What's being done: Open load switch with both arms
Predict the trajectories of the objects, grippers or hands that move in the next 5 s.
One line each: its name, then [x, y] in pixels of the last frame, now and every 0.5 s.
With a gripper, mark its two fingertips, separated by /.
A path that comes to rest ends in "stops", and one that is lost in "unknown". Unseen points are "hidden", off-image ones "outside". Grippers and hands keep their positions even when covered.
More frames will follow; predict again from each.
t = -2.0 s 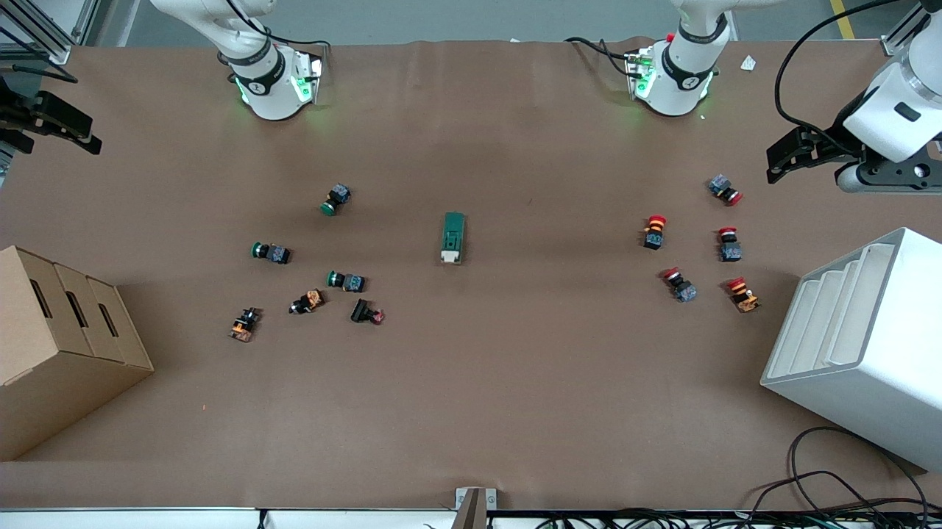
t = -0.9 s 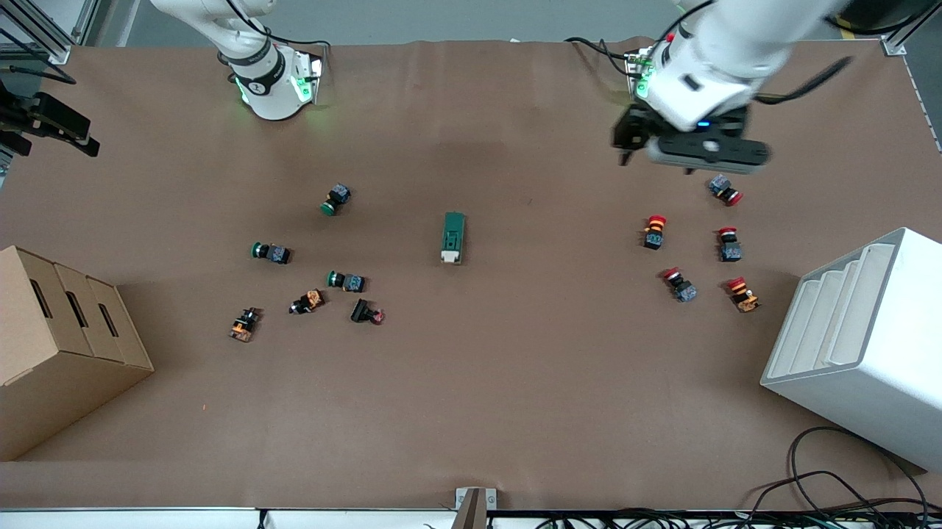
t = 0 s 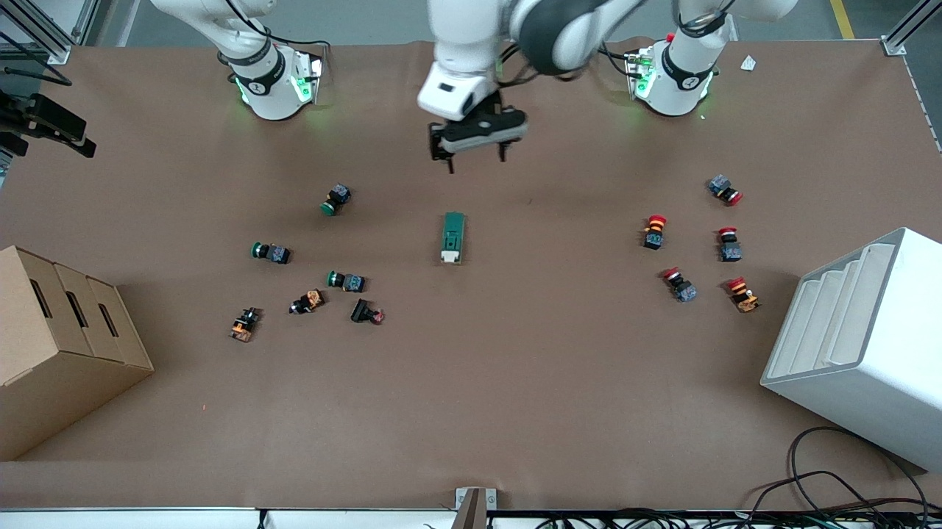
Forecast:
left gripper: [93, 156]/[94, 147] [93, 158]/[96, 148] [129, 176]/[132, 167] [230, 226]/[234, 214] [328, 259]/[335, 250] [384, 287]/[390, 281] [421, 296]/[428, 294] [439, 290]/[445, 289] [444, 277]/[450, 276] [446, 265]/[452, 265] [447, 255]/[453, 255]
right gripper: [450, 172]/[503, 160] [426, 176]/[469, 162] [440, 191]/[478, 183] [436, 205]/[474, 202] [440, 222]/[480, 221] stops

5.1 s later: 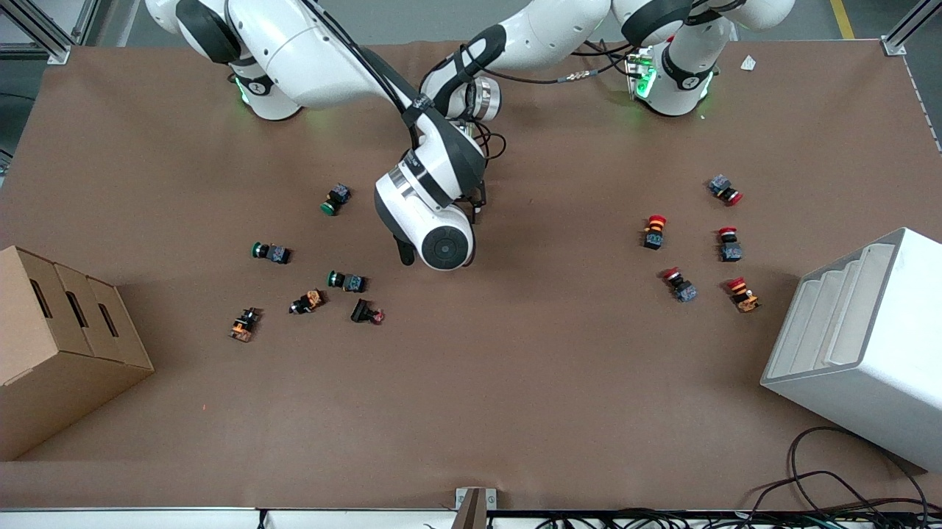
left gripper: [447, 254]/[453, 254] [447, 257]/[453, 257] [447, 260]/[453, 260] [447, 253]/[453, 253] [448, 244]/[454, 244] [449, 236]/[455, 236] [449, 232]/[455, 232] [438, 235]/[443, 234] [393, 260]/[397, 255] [348, 284]/[351, 276] [248, 285]/[250, 276]

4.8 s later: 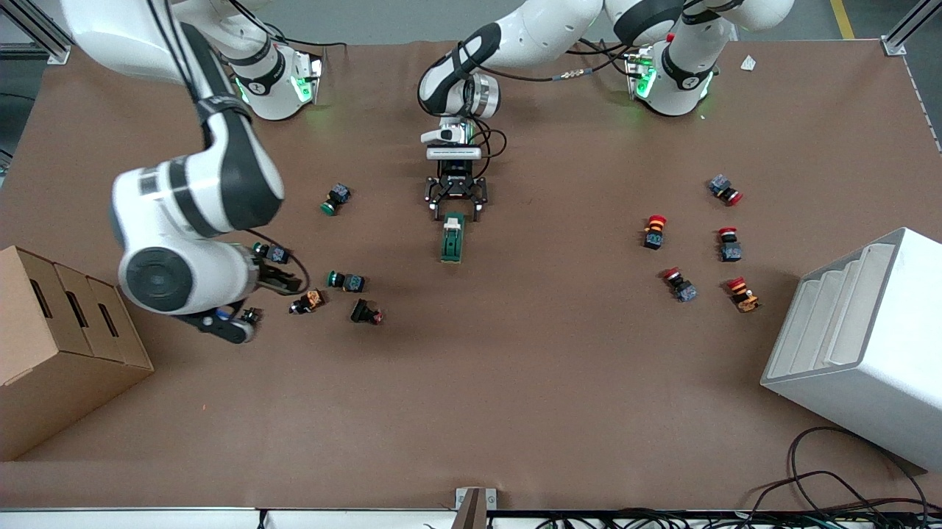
left gripper: [297, 289]/[300, 281] [181, 280]/[182, 270] [132, 275]/[132, 264] [127, 266]/[127, 254] [135, 259]/[135, 248] [134, 237]/[134, 226] [132, 211]/[132, 201] [125, 189]/[127, 178] [112, 164]/[115, 153] [107, 144]/[110, 133] [118, 143]/[119, 133]
right gripper: [437, 219]/[475, 220] [434, 222]/[473, 220] [415, 224]/[457, 218] [422, 213]/[472, 207] [485, 210]/[542, 202] [558, 219]/[618, 212] [629, 225]/[683, 222] [706, 218]/[731, 205] [759, 206]/[760, 182] [765, 185]/[768, 163] [757, 162]/[779, 150]

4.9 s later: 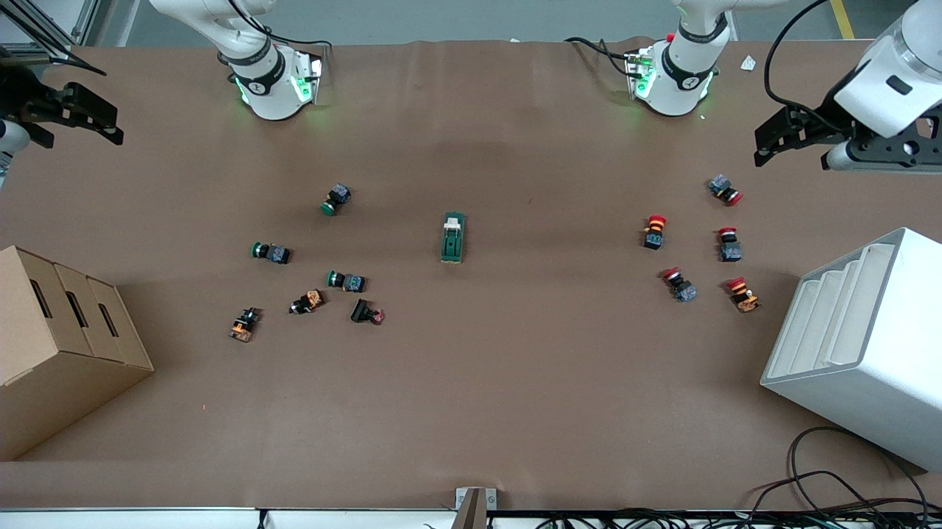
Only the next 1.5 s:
right gripper: [758, 166]/[768, 150] [755, 153]/[807, 151] [755, 155]/[822, 158] [760, 159]/[827, 162]

